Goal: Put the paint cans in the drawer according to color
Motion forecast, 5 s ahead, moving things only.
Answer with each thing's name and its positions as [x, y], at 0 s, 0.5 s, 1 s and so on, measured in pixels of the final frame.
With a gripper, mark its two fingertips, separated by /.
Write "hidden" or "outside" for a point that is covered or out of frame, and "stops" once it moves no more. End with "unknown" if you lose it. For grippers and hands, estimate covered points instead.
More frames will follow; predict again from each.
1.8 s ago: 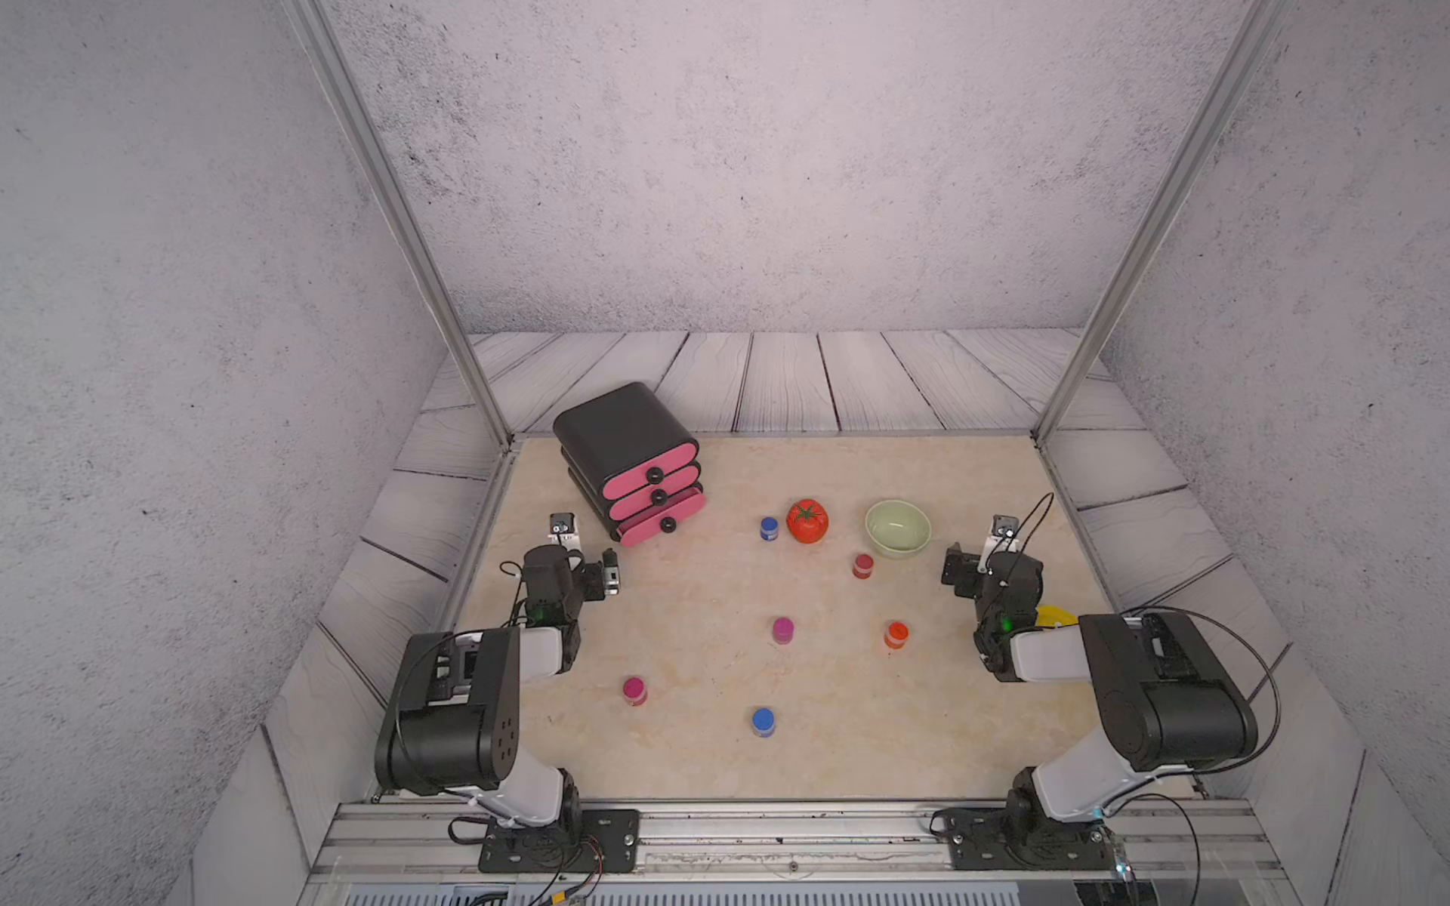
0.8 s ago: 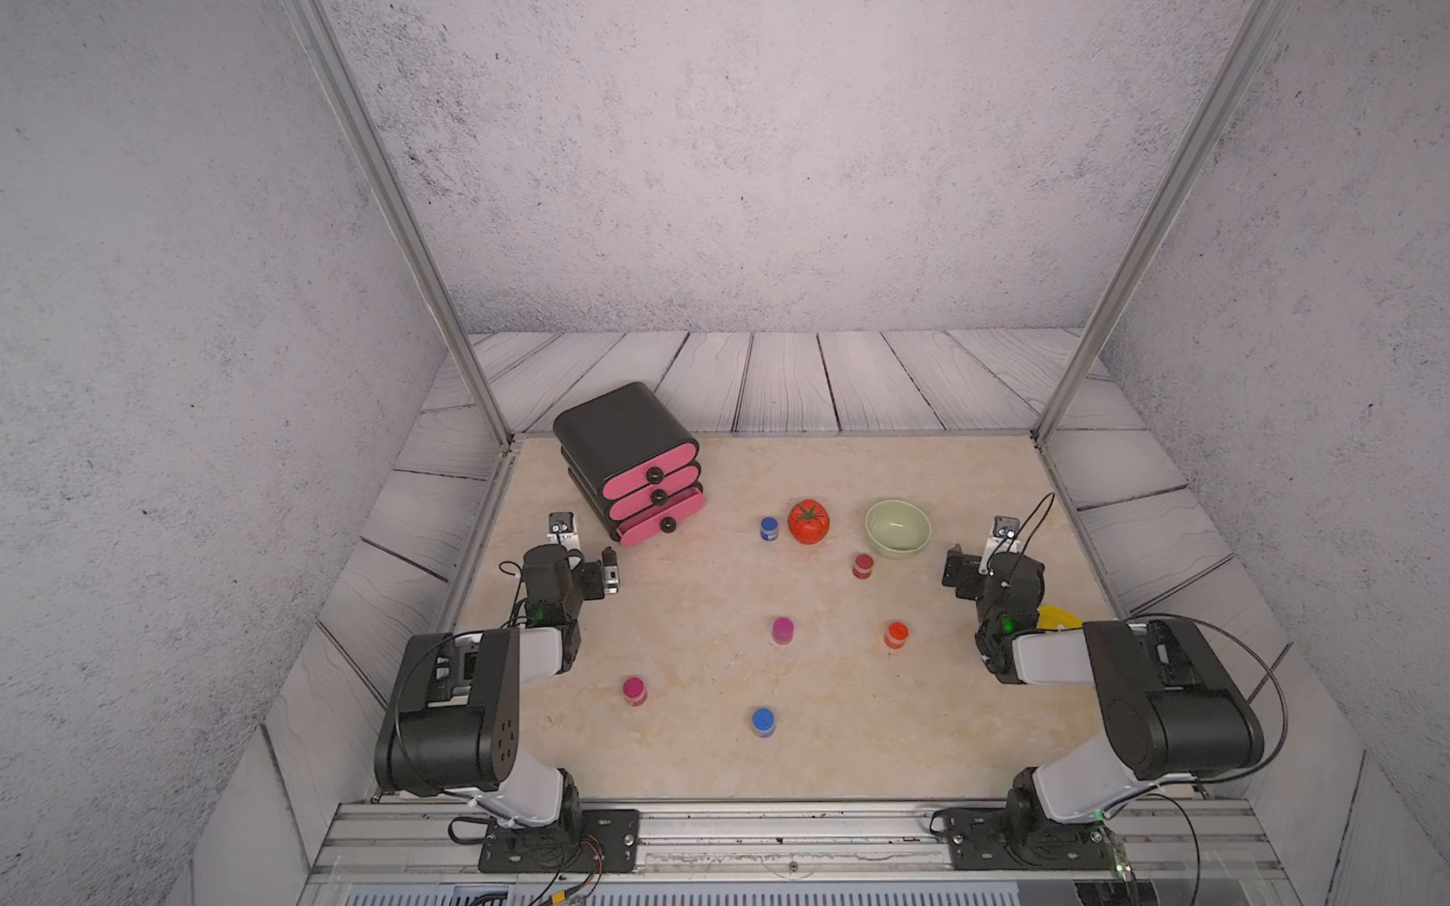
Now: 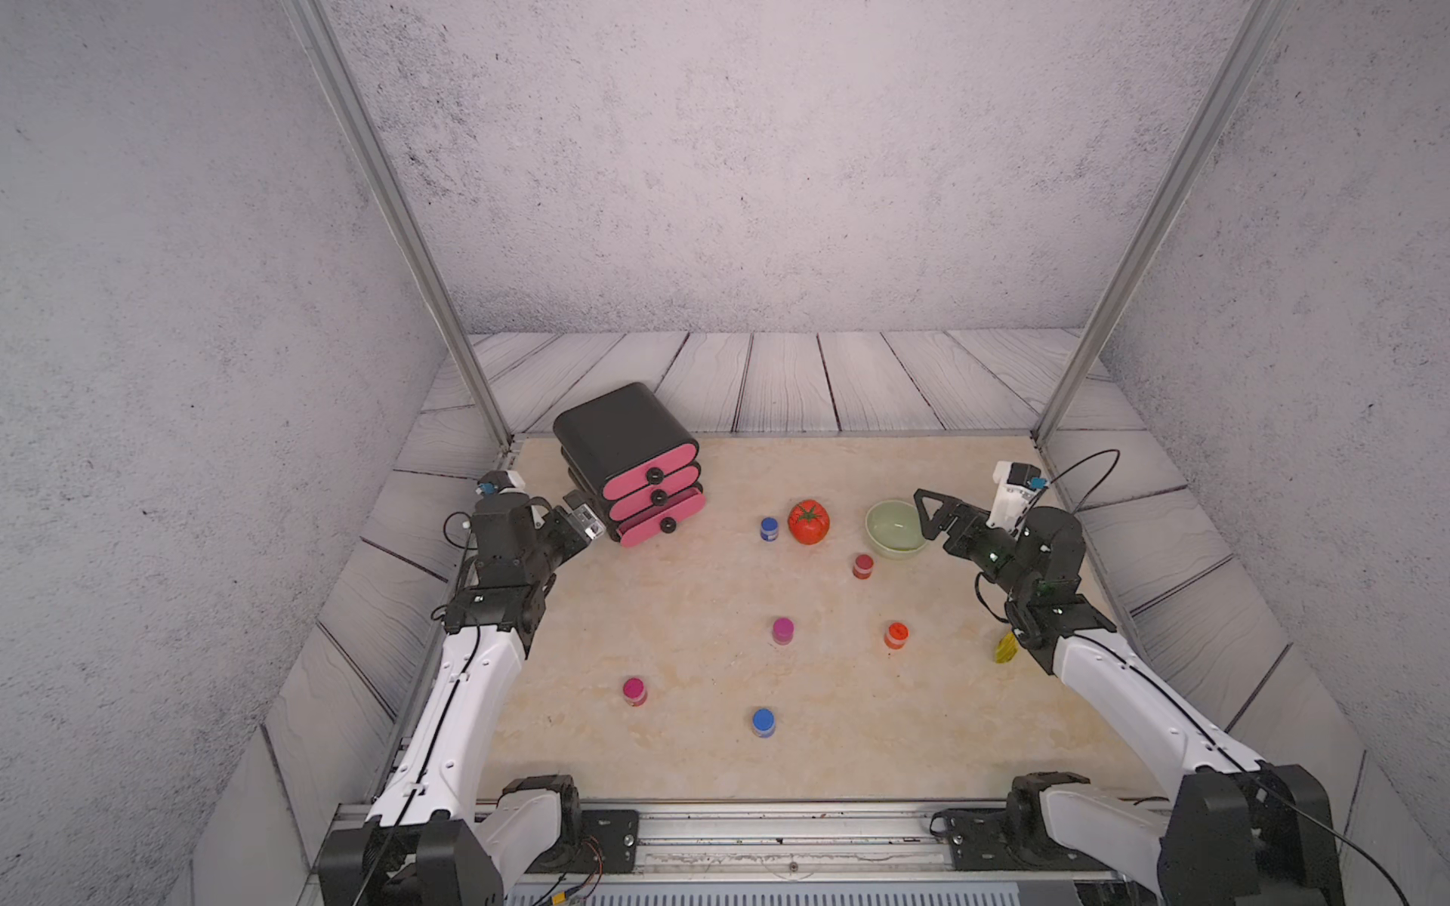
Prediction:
black cabinet with pink drawers: [630, 462] [630, 462] [630, 462] [630, 462] [630, 462] [630, 462] [634, 464] [659, 498] [669, 516] stops
robot's left gripper: [548, 531]/[594, 497] [563, 508]/[596, 466] [569, 495]/[593, 450] [568, 466]/[587, 422] [577, 463]/[594, 427] [581, 467]/[598, 434] [592, 479]/[607, 452] [608, 514]/[626, 487] [598, 543]/[630, 519] [662, 610]/[692, 614] [688, 628]/[694, 629]
robot's right gripper: [916, 493]/[955, 507] [839, 464]/[864, 477] [749, 424]/[771, 448] [692, 403]/[712, 432] [682, 423]/[700, 447] [667, 426]/[682, 447] [673, 432]/[686, 449] [703, 473]/[716, 490] [732, 509]/[762, 522] [840, 587]/[878, 578] [870, 587]/[909, 585]

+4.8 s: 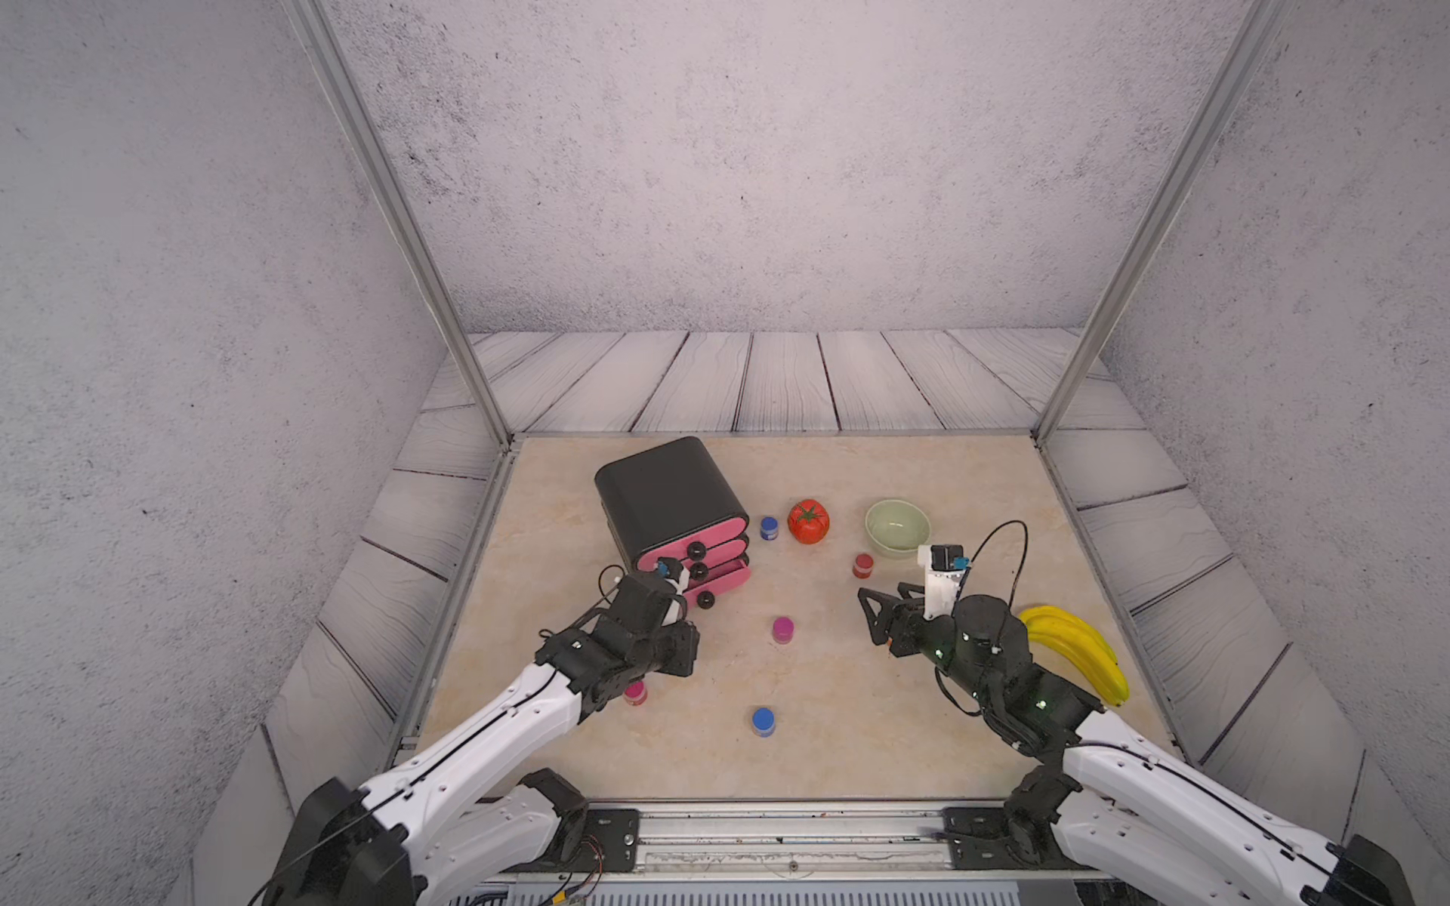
robot's left gripper: [686, 637]/[698, 639] [668, 618]/[672, 618] [663, 607]/[668, 608] [668, 587]/[676, 587] [631, 577]/[672, 576] [581, 570]/[645, 570] [580, 576]/[644, 580] [594, 571]/[657, 575] [668, 582]/[708, 567] [673, 565]/[706, 552] [680, 536]/[713, 527]
robot's right gripper: [860, 592]/[899, 587] [881, 583]/[922, 582] [880, 583]/[923, 580] [883, 589]/[927, 585] [816, 601]/[839, 597] [746, 583]/[753, 587] [724, 559]/[730, 564] [748, 580]/[758, 586] [852, 567]/[883, 565] [869, 586]/[906, 584] [870, 585]/[907, 583]

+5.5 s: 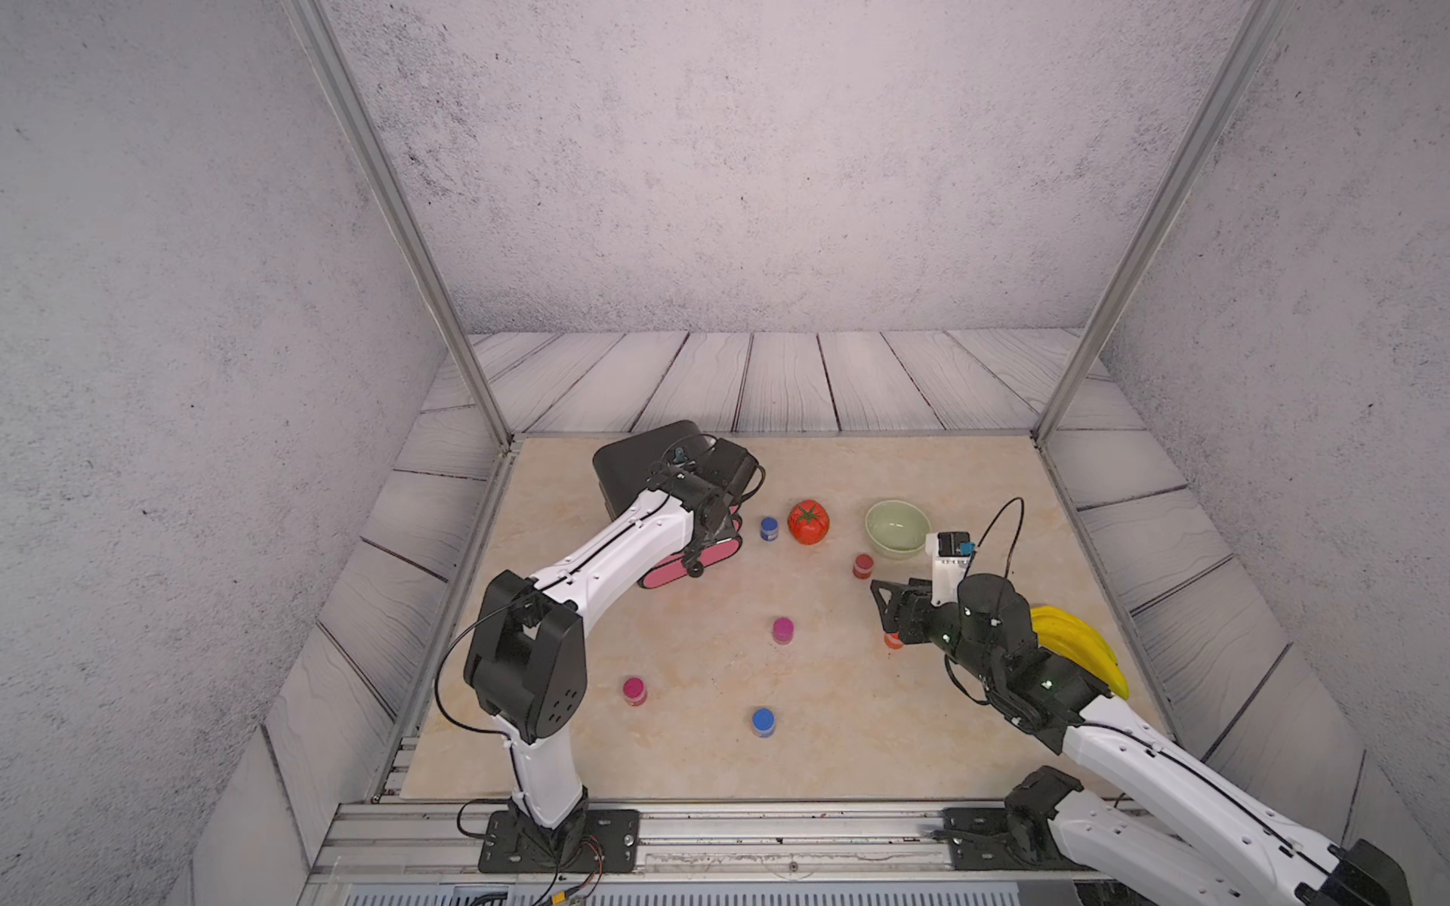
robot's left gripper: [678, 533]/[706, 525] [683, 531]/[702, 526] [696, 575]/[715, 569] [704, 577]/[739, 566] [691, 577]/[744, 574] [615, 569]/[670, 560] [583, 583]/[643, 570] [574, 588]/[636, 577] [573, 583]/[636, 573] [574, 579]/[637, 568] [577, 572]/[640, 562]
robot's right gripper: [873, 583]/[910, 583] [876, 582]/[913, 581] [878, 580]/[916, 579] [887, 581]/[924, 580] [858, 603]/[888, 598] [798, 574]/[824, 575] [764, 510]/[793, 515] [748, 517]/[776, 520] [751, 529]/[780, 531] stops

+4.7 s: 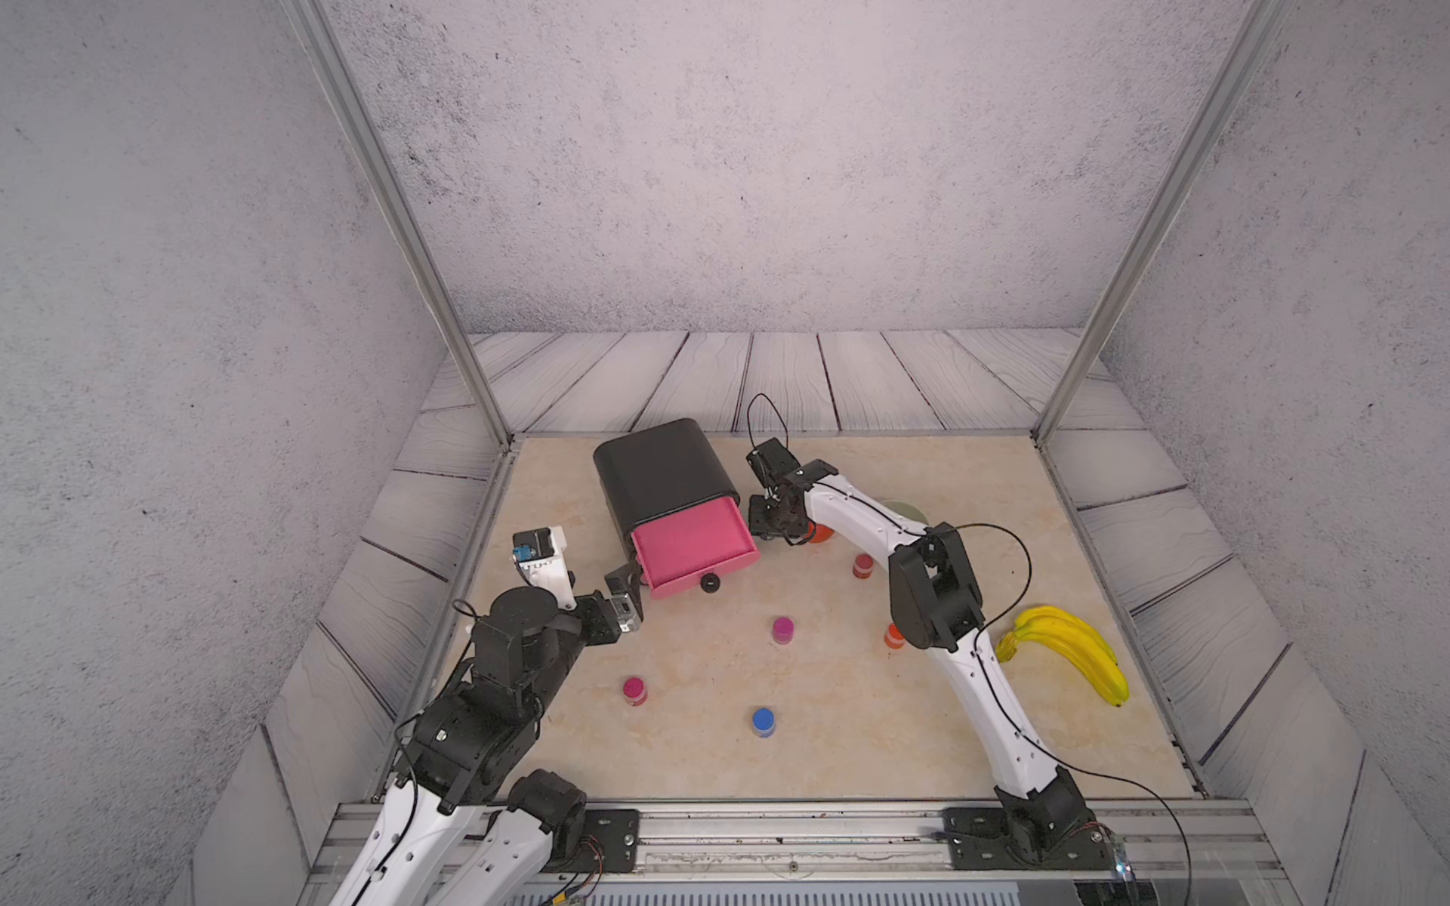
robot's left gripper: [573, 576]/[637, 565] [577, 555]/[640, 545] [630, 550]/[679, 537] [610, 561]/[660, 548] [630, 564]/[681, 562] [723, 676]/[766, 690] [741, 709]/[782, 740] [751, 720]/[774, 739] [762, 716]/[780, 731] [739, 594]/[761, 602] [670, 551]/[696, 557]
robot's right gripper: [753, 527]/[774, 528] [771, 539]/[789, 539] [786, 509]/[803, 509] [712, 532]/[730, 526] [718, 530]/[748, 519] [871, 641]/[900, 633] [906, 643]/[937, 645] [906, 643]/[937, 645] [906, 641]/[937, 643] [905, 630]/[936, 632] [898, 621]/[929, 622]

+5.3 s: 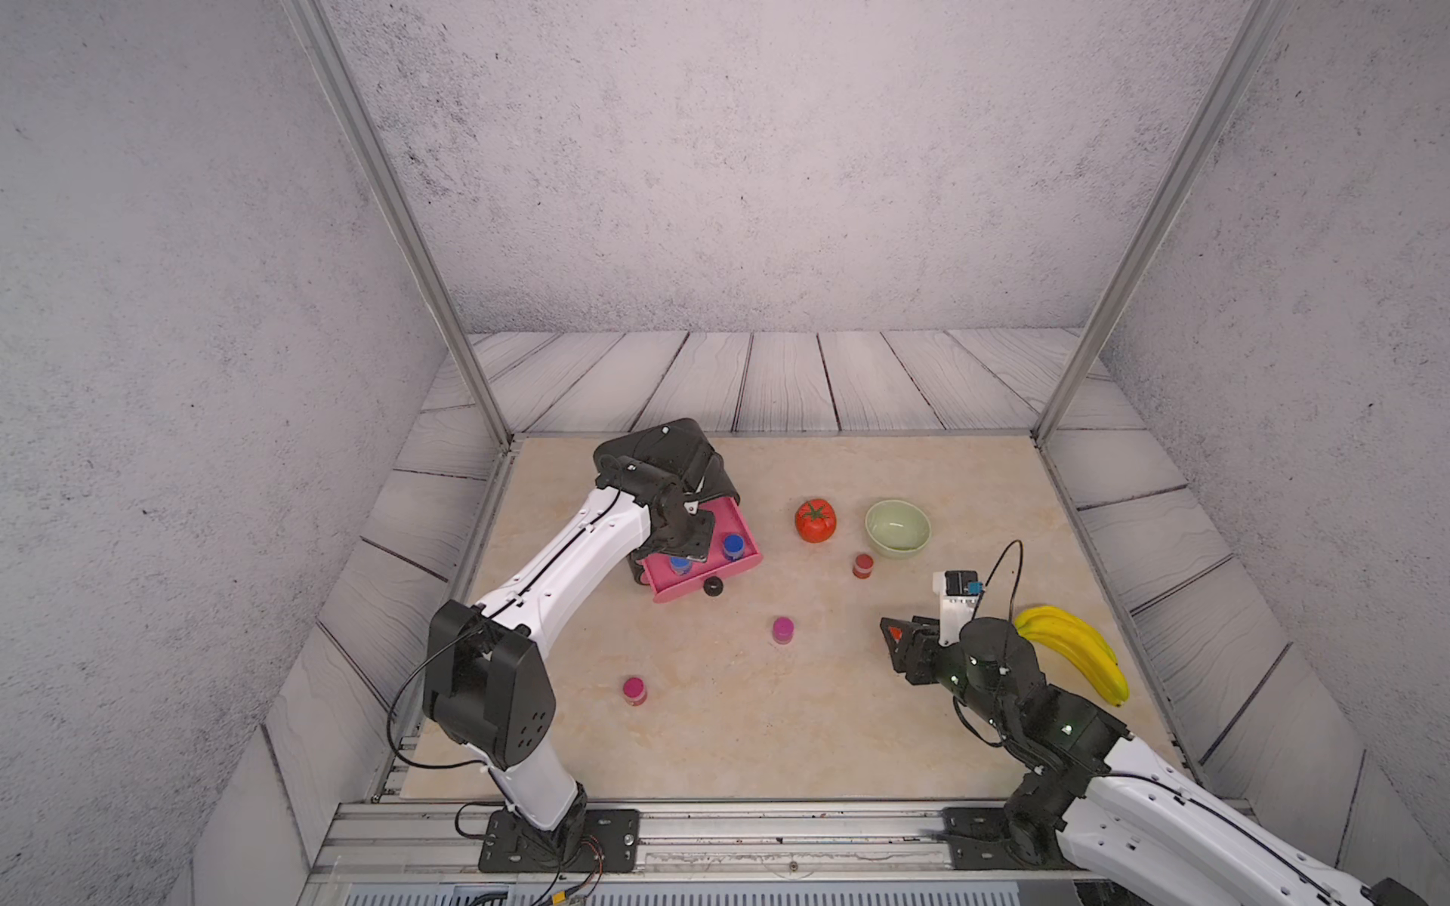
blue paint can: [732, 546] [732, 546] [732, 546] [732, 546] [725, 532] hidden hidden [714, 505] [714, 505] hidden hidden
blue paint can: [680, 559] [680, 559] [680, 559] [680, 559] [673, 546] hidden hidden [666, 521] [666, 521] hidden hidden
robot's left gripper: [671, 543]/[703, 548] [610, 568]/[672, 564] [588, 596]/[649, 582] [581, 589]/[644, 576] [569, 590]/[632, 578] [565, 595]/[629, 583] [578, 593]/[638, 581] [617, 601]/[663, 577] [597, 600]/[647, 574] [595, 593]/[648, 571] [625, 599]/[667, 573]
robot's right gripper: [882, 622]/[913, 621] [762, 600]/[779, 602] [721, 588]/[733, 594] [706, 588]/[717, 593] [697, 568]/[707, 573] [678, 520]/[689, 531] [696, 531]/[712, 542] [741, 555]/[748, 558] [705, 529]/[707, 531] [689, 506]/[693, 509] [774, 551]/[786, 551]

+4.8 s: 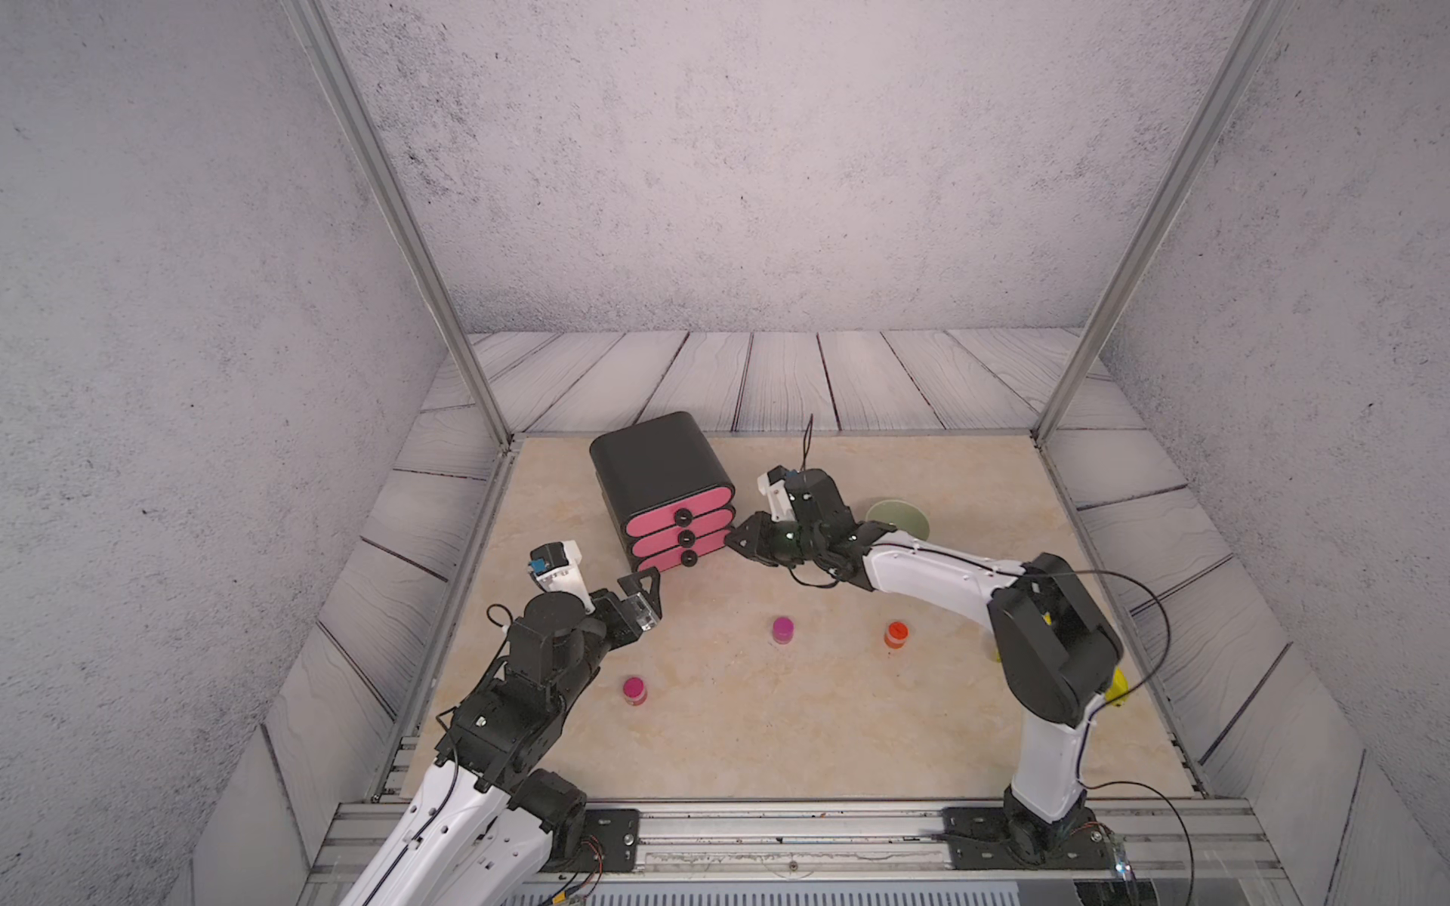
robot's left gripper: [608, 593]/[656, 572] [648, 610]/[682, 578] [671, 588]/[694, 560] [680, 563]/[691, 544] [679, 549]/[688, 529] [661, 563]/[671, 539] [667, 552]/[675, 529] [671, 538]/[675, 522] [672, 546]/[675, 535] [663, 578]/[670, 553] [661, 552]/[662, 521]
robot's right gripper: [722, 540]/[730, 543] [868, 600]/[902, 597] [895, 595]/[935, 604] [896, 594]/[935, 603] [895, 595]/[935, 604] [895, 595]/[934, 603] [895, 596]/[935, 604] [895, 597]/[935, 605] [895, 597]/[935, 605] [891, 596]/[930, 603] [885, 597]/[922, 603]

